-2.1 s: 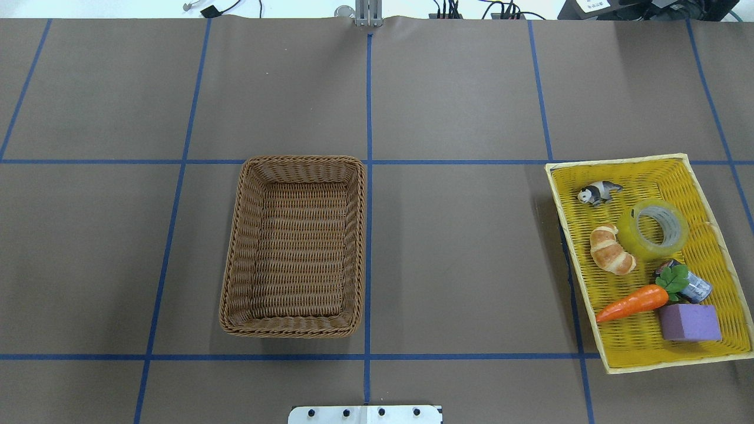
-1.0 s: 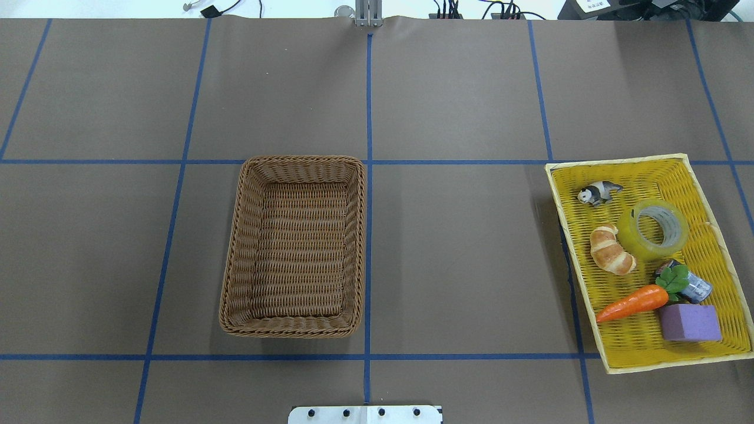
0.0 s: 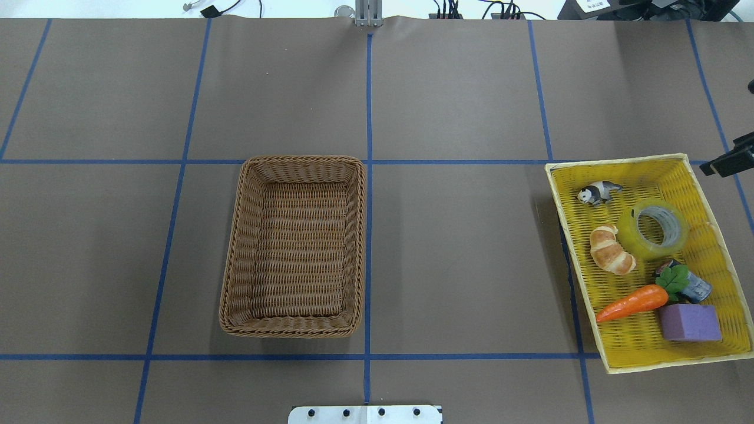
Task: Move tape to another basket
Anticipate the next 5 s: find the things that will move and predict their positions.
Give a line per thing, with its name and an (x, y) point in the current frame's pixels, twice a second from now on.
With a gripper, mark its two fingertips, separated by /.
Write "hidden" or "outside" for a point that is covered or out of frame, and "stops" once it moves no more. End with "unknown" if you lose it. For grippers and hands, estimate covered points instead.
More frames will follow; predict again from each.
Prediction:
yellow tape roll: (653, 230) (653, 230) (653, 230) (649, 230) (651, 213) (645, 168) (571, 125) (497, 81) (431, 85) (369, 103) (335, 120)
robot's left gripper: outside outside outside outside outside outside outside (59, 44)/(88, 49) (218, 97)/(244, 103) (269, 109)/(297, 111) (277, 107)/(307, 107)
robot's right gripper: (706, 170)/(737, 146) (680, 208)/(704, 182) (664, 228)/(686, 203) (654, 227)/(669, 207) (658, 207)/(663, 201) (674, 151)/(680, 145) (618, 90)/(627, 88) (531, 71)/(540, 70) (431, 80)/(442, 80) (378, 102)/(390, 101) (360, 119)/(372, 118)

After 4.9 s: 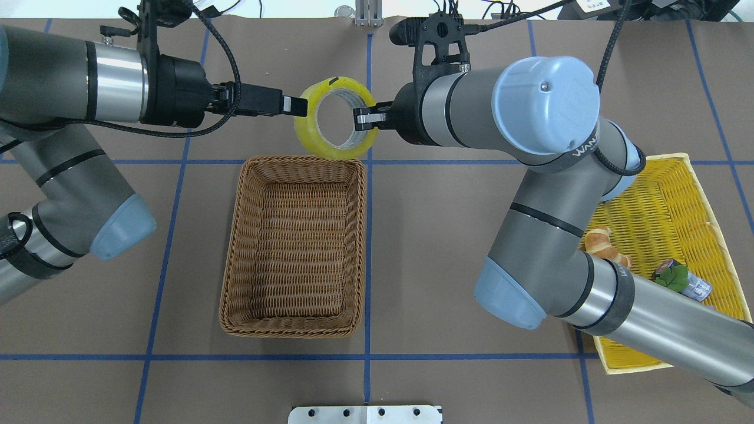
yellow tape roll: (336, 119) (331, 122) (326, 126) (320, 132) (310, 151) (310, 185) (317, 219) (316, 231) (308, 230) (301, 229) (297, 228)
robot's left gripper: (277, 108)/(307, 108) (278, 109)/(308, 109) (292, 118)/(314, 117) (294, 118)/(312, 115) (281, 135)/(297, 127) (285, 180)/(301, 171) (297, 222)/(313, 216) (298, 232)/(314, 226) (298, 228)/(316, 225) (269, 188)/(298, 185) (189, 118)/(222, 117)
robot's right gripper: (361, 117)/(373, 115) (354, 126)/(365, 124) (346, 130)/(359, 129) (360, 132)/(401, 131) (477, 86)/(525, 88) (621, 74)/(672, 61) outside outside outside outside outside

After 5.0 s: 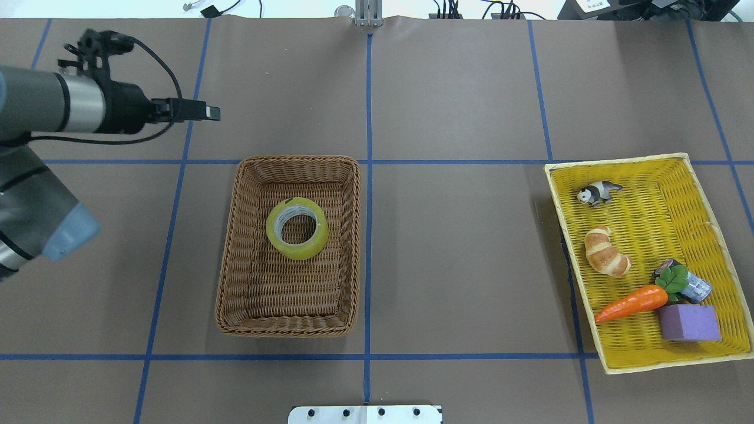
robot's left gripper: (185, 116)/(218, 114) (29, 60)/(71, 72) outside outside outside outside stops

